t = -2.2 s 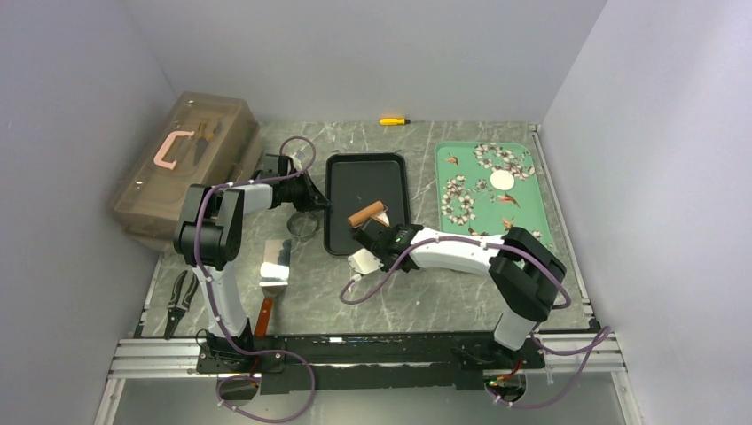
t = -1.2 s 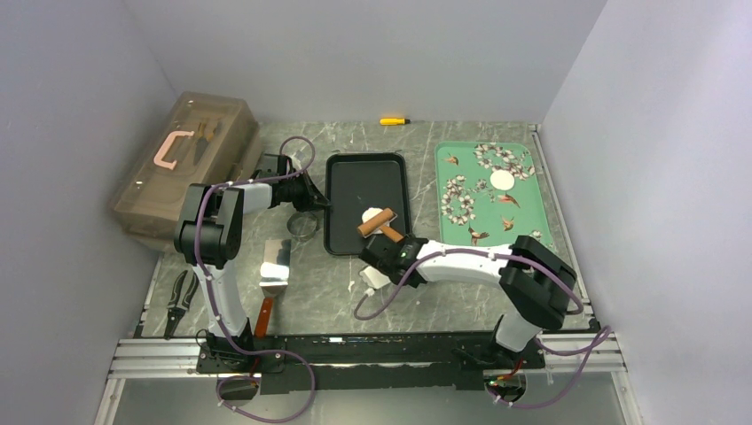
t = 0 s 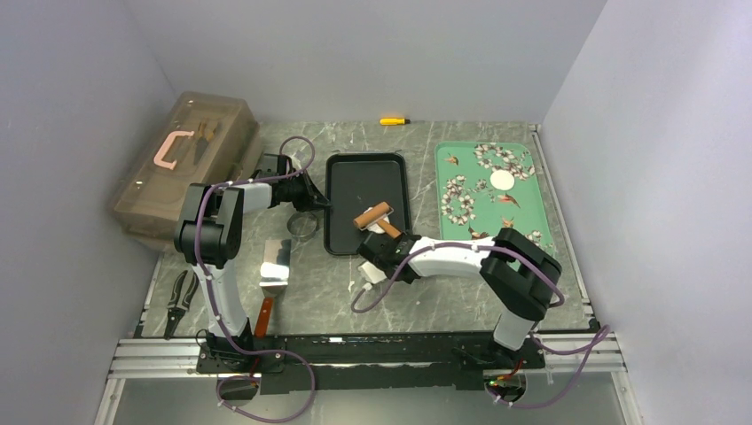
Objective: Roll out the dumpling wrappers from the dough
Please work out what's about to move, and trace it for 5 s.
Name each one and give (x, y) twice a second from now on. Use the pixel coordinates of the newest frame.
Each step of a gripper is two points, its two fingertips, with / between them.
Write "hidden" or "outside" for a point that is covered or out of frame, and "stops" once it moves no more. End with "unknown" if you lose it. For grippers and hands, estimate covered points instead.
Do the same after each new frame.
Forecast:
wooden double-ended roller: (378, 221) (389, 233) (380, 222) (379, 222) (383, 231) (381, 232) (373, 226) (363, 223) (356, 215) (345, 209) (345, 198)
robot's left gripper: (330, 205)/(330, 205) (330, 205)/(330, 205) (330, 205)/(330, 205) (329, 205)/(329, 205) (329, 205)/(329, 205) (329, 205)/(329, 205) (329, 205)/(329, 205) (324, 201)/(333, 196) (324, 168)/(332, 169) (336, 178)/(341, 198) (344, 176)/(347, 200)
robot's right gripper: (419, 244)/(413, 235) (429, 254)/(422, 245) (419, 246)/(412, 237) (422, 249)/(415, 240) (429, 256)/(422, 248) (419, 251)/(412, 243) (421, 255)/(413, 247) (400, 221)/(396, 212) (391, 199)/(391, 188) (383, 189)/(386, 178) (377, 190)/(381, 179)

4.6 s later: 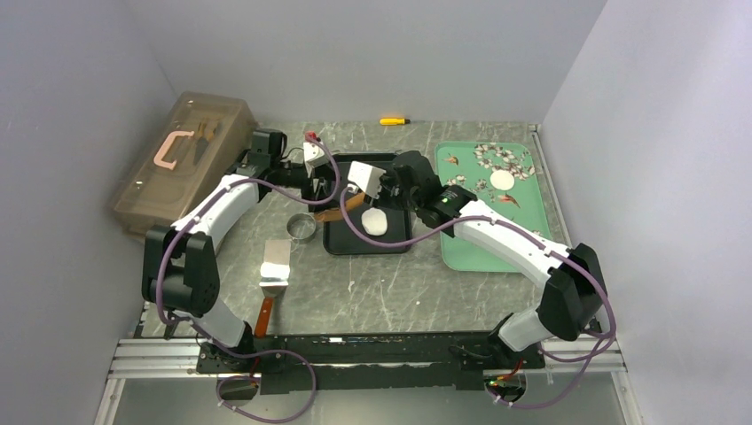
wooden double-ended roller: (341, 208) (347, 195) (351, 185) (355, 182) (362, 193) (364, 189) stops
robot's left gripper: (341, 181)/(344, 203) (346, 172)/(350, 197) (347, 172)/(352, 196) (348, 172)/(350, 196) (352, 166)/(353, 193) (364, 177)/(362, 202) (365, 195)/(365, 198) stops
robot's right gripper: (380, 192)/(383, 181) (376, 188)/(381, 177) (375, 185)/(381, 175) (369, 181)/(375, 170) (365, 188)/(369, 177) (364, 183)/(368, 172) (363, 178)/(368, 167) (362, 174)/(379, 149) (356, 186)/(366, 170) (355, 183)/(361, 173) (351, 179)/(356, 171)

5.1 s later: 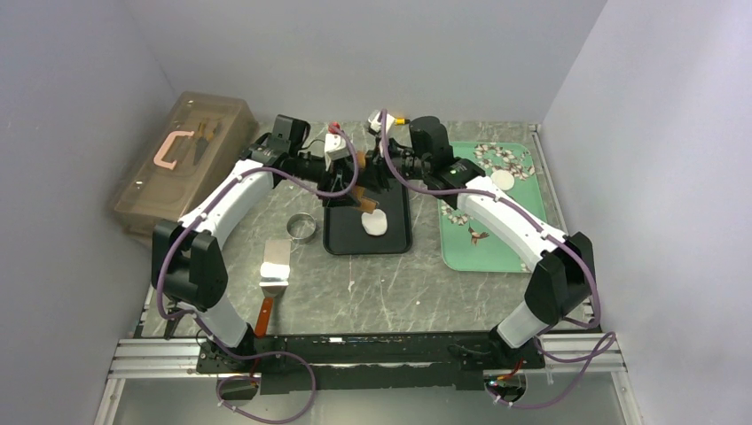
wooden double-ended roller: (364, 186) (379, 195) (380, 200) (376, 205) (372, 211) (384, 204) (377, 206) (363, 214) (361, 217) (376, 204) (367, 203)
white dough disc: (374, 222) (374, 222) (374, 222) (373, 223) (368, 232) (368, 232) stops
robot's left gripper: (360, 184)/(360, 202) (323, 175)/(337, 184) (319, 207)/(333, 210) (331, 205)/(332, 205) stops
robot's right gripper: (353, 180)/(358, 172) (374, 186)/(381, 180) (372, 194)/(380, 188) (365, 202)/(372, 196) (361, 202)/(369, 197) (385, 200)/(392, 196) (366, 194)/(372, 188) (357, 214)/(362, 208) (346, 222)/(351, 215) (374, 201)/(381, 196) (368, 204)/(373, 198)

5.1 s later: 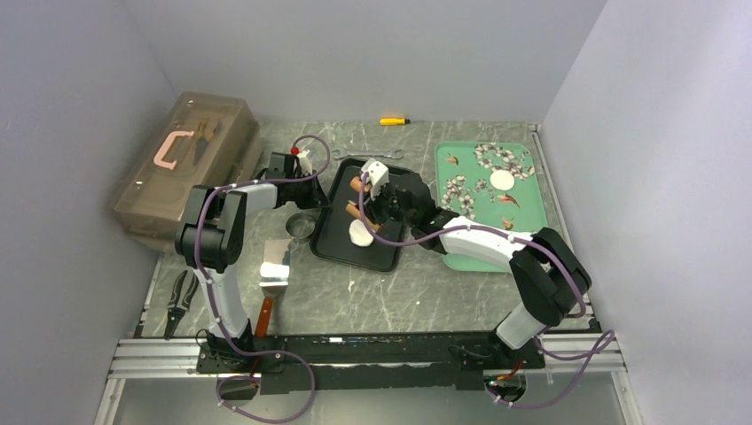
wooden double-ended roller: (361, 204) (372, 204) (373, 204) (359, 208) (378, 203) (368, 210) (349, 221) (343, 237) (341, 237) stops
robot's right gripper: (357, 205)/(362, 198) (360, 209)/(365, 204) (375, 200)/(381, 194) (354, 208)/(359, 202) (369, 207)/(374, 201) (375, 203)/(381, 198) (341, 224)/(346, 217) (335, 239)/(340, 232) (343, 201)/(349, 194) (336, 226)/(340, 220) (336, 237)/(341, 230)

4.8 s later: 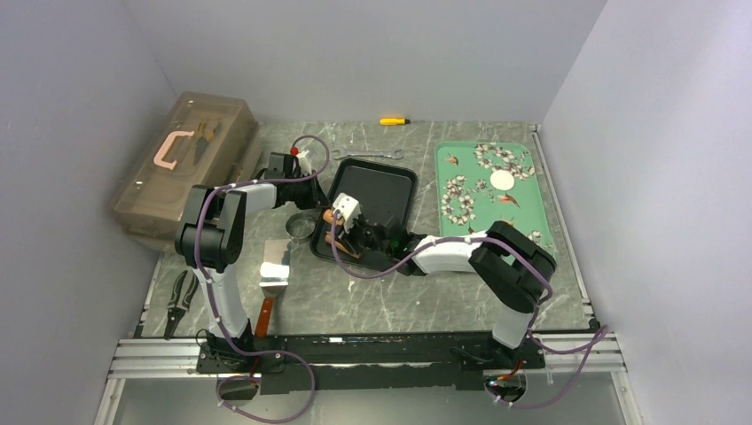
wooden double-ended roller: (338, 235) (345, 226) (340, 228) (342, 217) (354, 200) (373, 200) (388, 196) (361, 210) (365, 209) (378, 206) (365, 216)
robot's right gripper: (333, 237)/(337, 230) (338, 211)/(343, 204) (337, 228)/(342, 222) (331, 235)/(336, 229) (348, 198)/(354, 195) (368, 198)/(375, 196) (382, 194)/(389, 192) (342, 211)/(348, 207) (358, 205)/(365, 201) (376, 200)/(383, 197) (355, 212)/(362, 207)

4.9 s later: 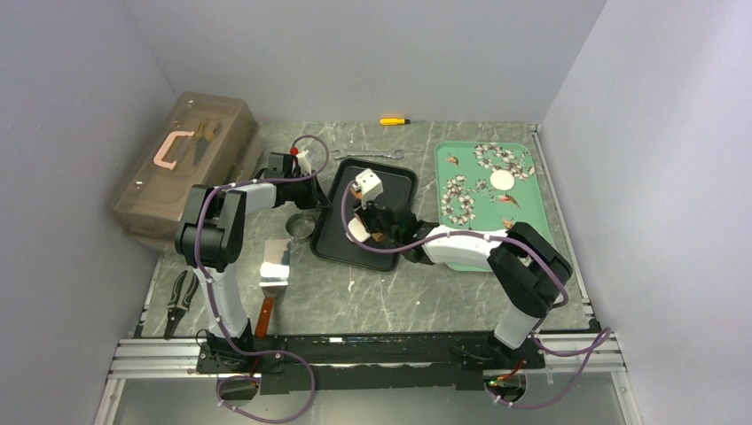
wooden double-ended roller: (365, 216) (362, 217) (386, 208) (374, 210) (358, 217) (338, 233) (334, 214) (340, 231) (345, 231) (339, 232) (342, 214)
robot's right gripper: (359, 211)/(366, 206) (353, 212)/(360, 207) (380, 202)/(387, 198) (367, 201)/(374, 196) (349, 212)/(356, 207) (331, 234)/(337, 228) (331, 213)/(336, 205) (339, 232)/(342, 224) (339, 234)/(343, 227) (333, 247)/(337, 240) (350, 206)/(355, 200)

